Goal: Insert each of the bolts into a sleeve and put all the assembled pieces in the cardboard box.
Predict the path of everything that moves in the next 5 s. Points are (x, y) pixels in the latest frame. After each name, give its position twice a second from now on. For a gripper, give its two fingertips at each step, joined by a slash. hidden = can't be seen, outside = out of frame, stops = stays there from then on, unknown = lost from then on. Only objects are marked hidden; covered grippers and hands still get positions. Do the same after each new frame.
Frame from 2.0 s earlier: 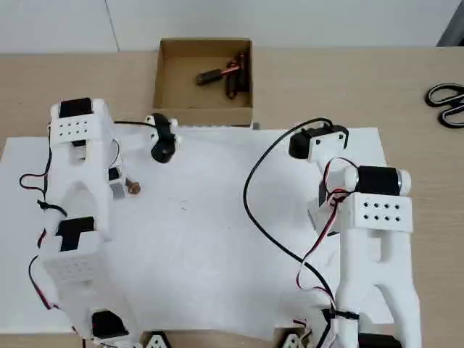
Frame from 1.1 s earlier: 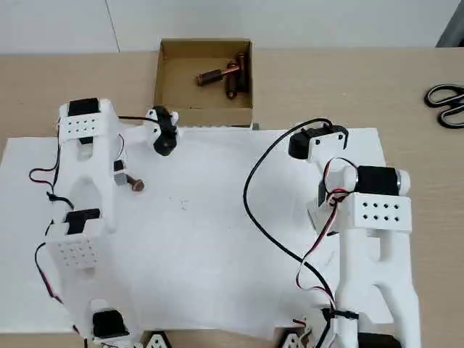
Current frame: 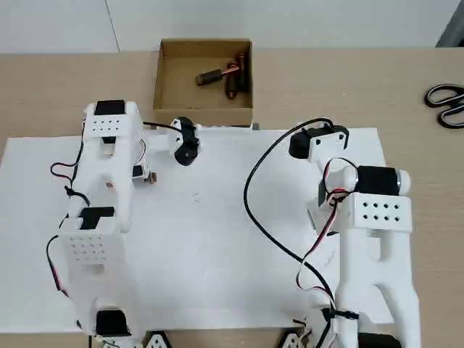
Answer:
copper bolt: (132, 181) (134, 173) (133, 154) (129, 133) (115, 135) (129, 157) (160, 169) (182, 176) (193, 182) (200, 195) (206, 209)
black sleeve: hidden hidden hidden hidden (312, 190) hidden (234, 208) (221, 216) (219, 222) hidden hidden
left gripper: (137, 183)/(136, 174) (138, 176)/(136, 167) (138, 159)/(135, 149) (129, 138)/(126, 129) (108, 135)/(120, 132) (119, 153)/(134, 149) (147, 162)/(161, 157) (168, 170)/(183, 163) (181, 175)/(195, 169) (188, 187)/(203, 181) (196, 201)/(210, 195)
right gripper: (323, 204)/(339, 196) (323, 204)/(339, 196) (321, 204)/(336, 196) (300, 197)/(316, 190) (300, 196)/(317, 190) (278, 203)/(294, 195) (234, 210)/(250, 199) (212, 218)/(227, 205) (211, 225)/(226, 212) stops

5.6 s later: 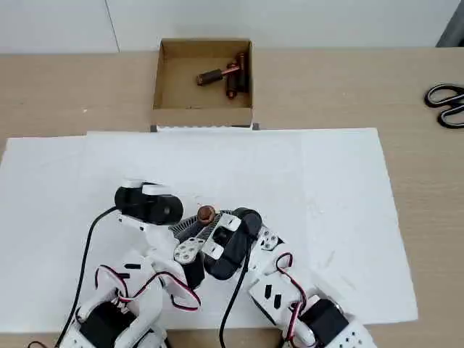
copper bolt: (215, 225) (215, 228) (217, 228) (221, 228) (234, 216) (253, 191) (260, 130) (248, 68) hidden hidden hidden
black sleeve: hidden hidden hidden (221, 227) (233, 215) (252, 189) (268, 170) hidden hidden hidden hidden
left gripper: (204, 217)/(220, 212) (206, 221)/(221, 216) (202, 220)/(221, 221) (184, 213)/(210, 230) (171, 202)/(183, 201) (146, 195)/(157, 194) (149, 196)/(160, 195) (149, 196)/(160, 195) (149, 196)/(160, 195) (149, 196)/(160, 195) (143, 195)/(154, 194)
right gripper: (212, 228)/(226, 215) (211, 228)/(225, 215) (211, 228)/(226, 215) (214, 226)/(229, 213) (225, 214)/(241, 202) (243, 188)/(260, 177) (251, 130)/(268, 121) (235, 73)/(249, 65) (223, 75)/(243, 63) (219, 74)/(246, 56) (227, 70)/(249, 57)

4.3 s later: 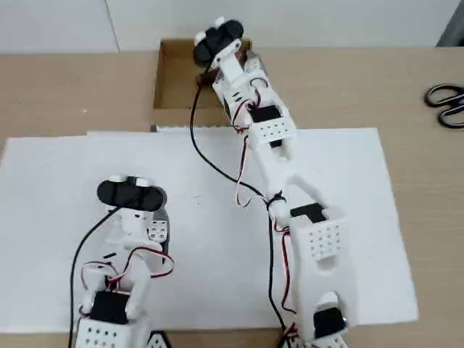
left gripper: (149, 196)/(160, 195) (149, 196)/(160, 195) (134, 193)/(145, 192) (124, 191)/(134, 190) stops
right gripper: (219, 76)/(249, 57) (218, 71)/(242, 56) (240, 68)/(260, 58) (262, 76)/(282, 69) (289, 108)/(311, 104) (307, 160)/(332, 157) (311, 196)/(334, 193) (308, 204)/(328, 201) (305, 203)/(324, 200) stops

